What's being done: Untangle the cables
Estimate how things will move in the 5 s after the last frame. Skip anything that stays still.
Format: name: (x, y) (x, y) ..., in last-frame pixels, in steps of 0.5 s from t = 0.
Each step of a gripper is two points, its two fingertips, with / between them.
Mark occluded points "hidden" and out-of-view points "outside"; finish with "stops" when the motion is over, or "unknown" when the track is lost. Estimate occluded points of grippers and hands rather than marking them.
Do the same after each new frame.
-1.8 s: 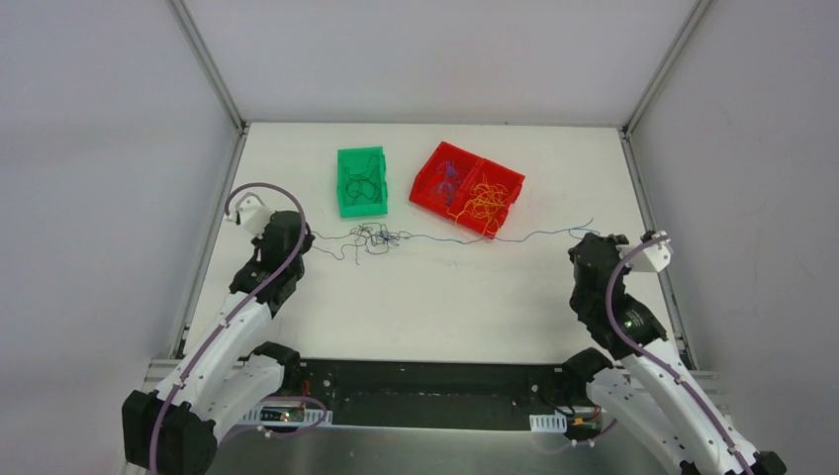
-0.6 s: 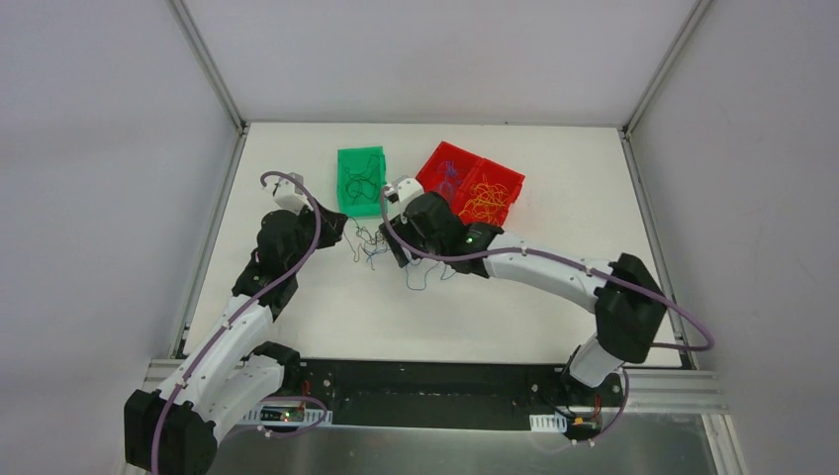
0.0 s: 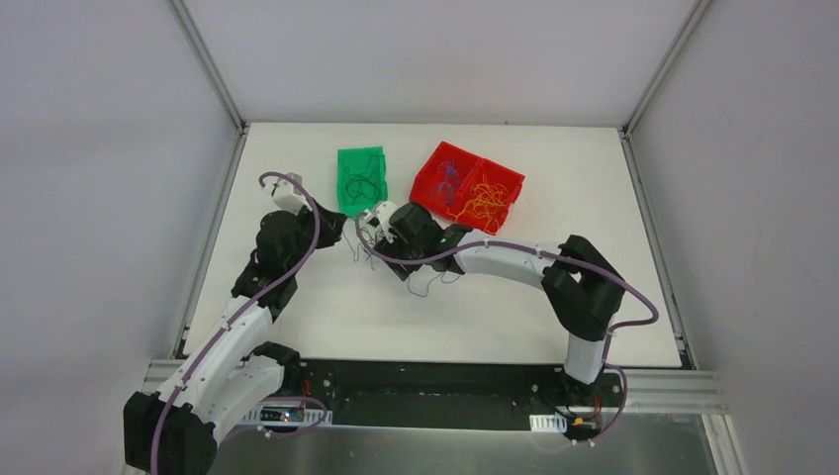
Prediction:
blue cable: (417, 269) (417, 270) (429, 268) (442, 265) (443, 261) (440, 259) (439, 260) (439, 259) (436, 247) (423, 233) (416, 221)
robot's left gripper: (344, 213)/(344, 213) (342, 214)/(342, 214) (332, 216)/(333, 216) (307, 230)/(307, 230) (318, 230)/(318, 230) stops
robot's right gripper: (394, 267)/(408, 250) (389, 255)/(393, 250) (420, 237)/(420, 237) (466, 225)/(466, 225) (437, 258)/(472, 251) (439, 251)/(475, 254) (436, 231)/(461, 260) (429, 239)/(446, 270) (436, 216)/(447, 246) (441, 228)/(441, 228) (425, 205)/(425, 205)

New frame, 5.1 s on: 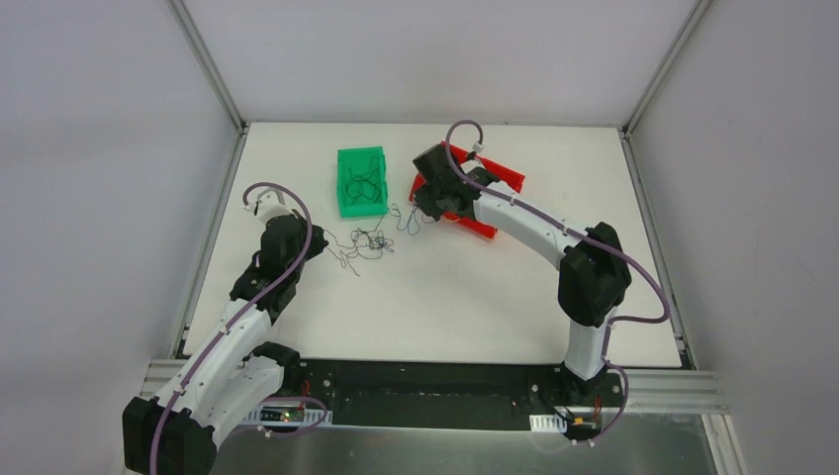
blue cable: (414, 219) (403, 202) (438, 178) (446, 182) (446, 190) (454, 192) (456, 189) hidden (458, 185) stops
black cable: (357, 244) (357, 244) (357, 244) (357, 244) (357, 244) (357, 244) (362, 245) (383, 253) (417, 275) (418, 274) (414, 268)
black cable: (374, 239) (374, 239) (374, 239) (374, 239) (374, 239) (374, 239) (377, 238) (397, 254) (439, 302) stops
robot's left gripper: (319, 227)/(320, 227) (319, 227)/(320, 227) (319, 227)/(320, 227) (319, 227)/(320, 227) (320, 227)/(320, 227) (322, 226)/(322, 226) (333, 225)/(333, 225) (390, 225)/(390, 225) (411, 237)/(411, 237) (411, 236)/(411, 236) (404, 229)/(404, 229)
robot's right gripper: (418, 202)/(418, 202) (398, 182)/(398, 182) (435, 160)/(435, 160) (457, 162)/(457, 162) (442, 180)/(442, 180) (445, 163)/(464, 172) (446, 165)/(472, 169) (438, 246)/(463, 242) (437, 239)/(461, 234) (436, 261)/(457, 255) (445, 279)/(459, 274)

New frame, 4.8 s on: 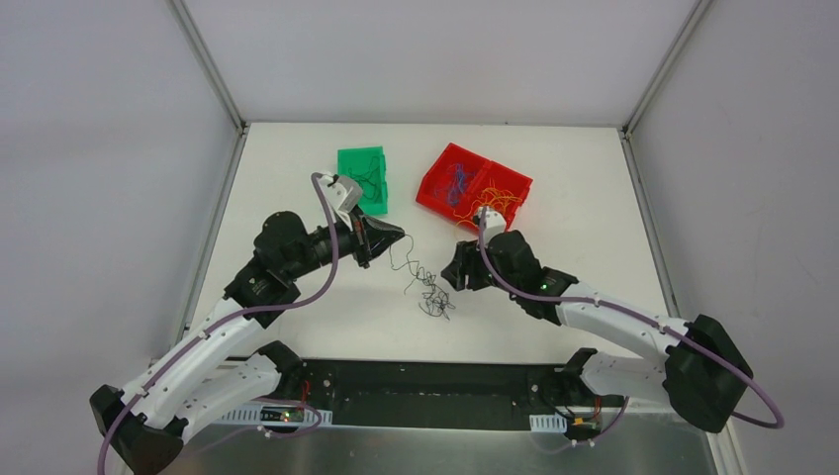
black cable: (414, 269) (413, 267) (407, 249) (387, 238) hidden hidden hidden hidden (361, 184) stops
black cable: (435, 300) (435, 299) (466, 275) (493, 263) (501, 264) (510, 259) (507, 258) (504, 258) (502, 258) (501, 258) (470, 265)
robot's left gripper: (404, 229)/(404, 230) (403, 229)/(403, 229) (376, 214)/(377, 214) (356, 213)/(356, 213) (296, 213)/(296, 213) (329, 191)/(329, 191) (316, 133)/(316, 133) (324, 117)/(324, 117) (341, 147)/(341, 147) (361, 184)/(361, 184) (352, 175)/(374, 172)
robot's right gripper: (442, 272)/(458, 268) (438, 290)/(449, 286) (470, 269)/(470, 269) (500, 260)/(500, 260) (549, 254)/(549, 254) (527, 252)/(527, 252) (520, 252)/(520, 252) (518, 252)/(518, 252) (517, 252)/(517, 252) (515, 252)/(515, 252) (487, 263)/(487, 263)

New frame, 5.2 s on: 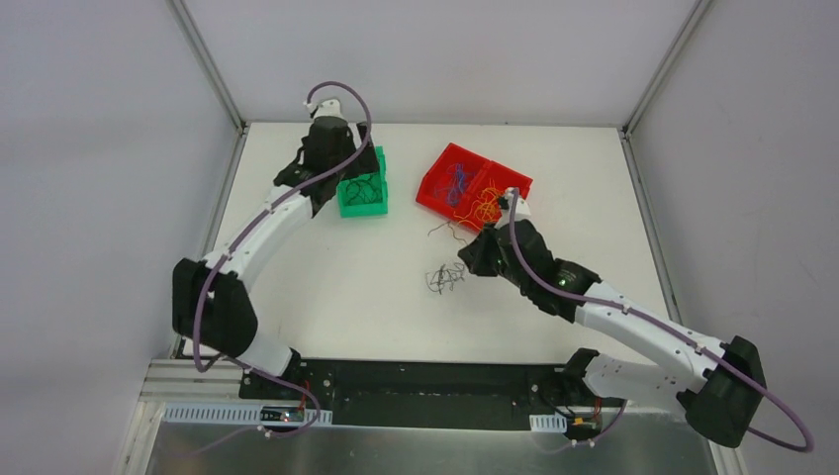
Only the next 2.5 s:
black cable: (447, 269) (409, 221) (373, 190) (362, 183) (369, 191) (371, 193)
robot's left gripper: (341, 164)/(375, 157) (317, 220)/(348, 208) (295, 239)/(323, 222) (297, 244)/(324, 226) (298, 245)/(326, 227) (301, 248)/(332, 231)
robot's right gripper: (461, 252)/(461, 252) (412, 205)/(412, 205) (357, 157)/(357, 157) (366, 177)/(366, 177) (363, 188)/(379, 186) (351, 163)/(383, 157)

